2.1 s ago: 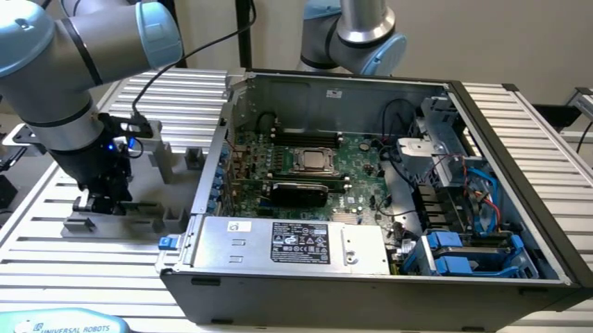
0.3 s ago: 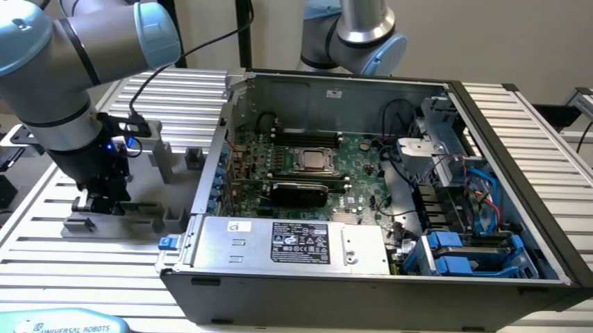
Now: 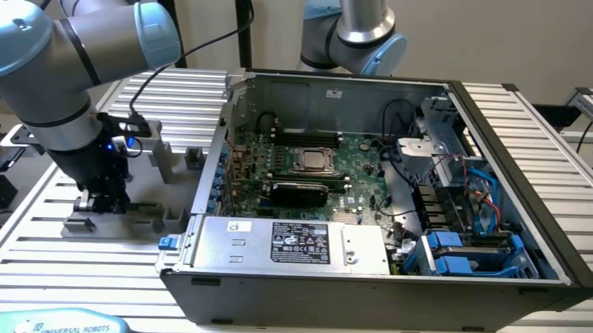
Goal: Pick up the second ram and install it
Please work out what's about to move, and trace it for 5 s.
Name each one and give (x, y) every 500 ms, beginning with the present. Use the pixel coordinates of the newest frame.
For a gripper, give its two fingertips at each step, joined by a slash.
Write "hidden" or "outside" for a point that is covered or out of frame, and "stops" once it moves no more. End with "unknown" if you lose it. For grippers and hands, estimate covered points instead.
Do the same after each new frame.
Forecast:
green RAM stick: (120, 206) (120, 206) (120, 206) (120, 206) (120, 206) (120, 206) (120, 206) (119, 204) (117, 201) (113, 193) (108, 184)
gripper: (126, 201)/(121, 213) (126, 203)/(122, 211) (126, 204)/(123, 210) (125, 206)/(124, 208) (125, 206)/(124, 208) (125, 206)/(124, 208) (125, 206)/(124, 208) (125, 205)/(124, 207) (122, 201)/(121, 203) (117, 193)/(116, 195) (112, 185)/(111, 187)

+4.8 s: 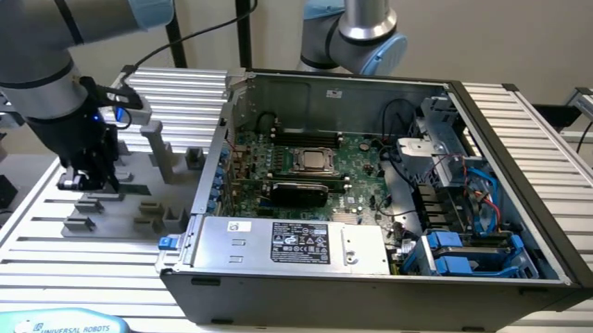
green RAM stick: (110, 188) (105, 179) (100, 169) (99, 159) (99, 149) (105, 138) (112, 128) (119, 118) (129, 114) (143, 111) (158, 110)
gripper: (114, 188)/(113, 190) (109, 179)/(108, 181) (104, 170)/(103, 172) (103, 160)/(102, 161) (107, 149)/(106, 151) (112, 139)/(111, 141) (119, 128)/(118, 130) (127, 118)/(126, 120) (137, 113)/(136, 115) (152, 111)/(151, 113) (167, 110)/(167, 112)

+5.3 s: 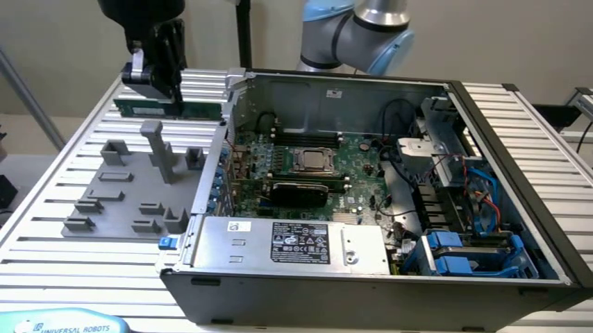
green RAM stick: (168, 109) (186, 109) (204, 109) (222, 108) (240, 107) (257, 105) (273, 105) (286, 106) (297, 107) (300, 110) (303, 114)
gripper: (177, 110)/(176, 112) (195, 110)/(194, 112) (213, 110)/(212, 112) (231, 109)/(231, 111) (248, 108)/(248, 110) (264, 106)/(264, 108) (280, 106)/(280, 108) (293, 107)/(293, 109) (304, 107)/(304, 109) (307, 109)/(307, 110) (307, 113)/(307, 114)

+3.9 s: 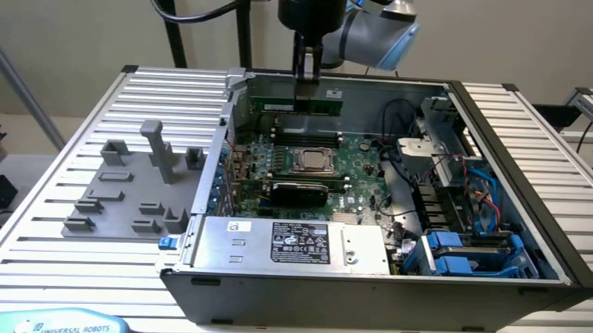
green RAM stick: (296, 106) (299, 110) (302, 113) (305, 116) (307, 120) (310, 124) (313, 128) (315, 132) (316, 136) (316, 140) (316, 143)
gripper: (302, 107)/(302, 109) (307, 108)/(307, 110) (307, 112)/(307, 114) (307, 116)/(307, 118) (311, 120)/(311, 122) (316, 124)/(316, 126) (318, 128)/(318, 130) (319, 132)/(320, 133) (321, 136)/(321, 137) (321, 140)/(321, 141) (321, 144)/(321, 145)

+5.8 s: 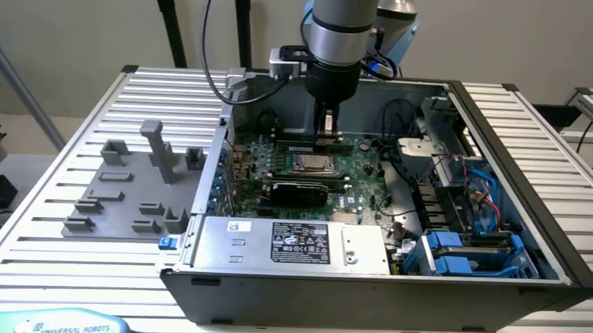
green RAM stick: (315, 148) (314, 151) (313, 155) (312, 159) (311, 163) (311, 164) (311, 166) (310, 167) stops
gripper: (319, 149)/(320, 150) (319, 152)/(319, 154) (318, 156)/(318, 158) (317, 160)/(318, 162) (316, 162)/(316, 164) (315, 163)/(315, 165) (315, 165)/(315, 166) (315, 166)/(315, 168) stops

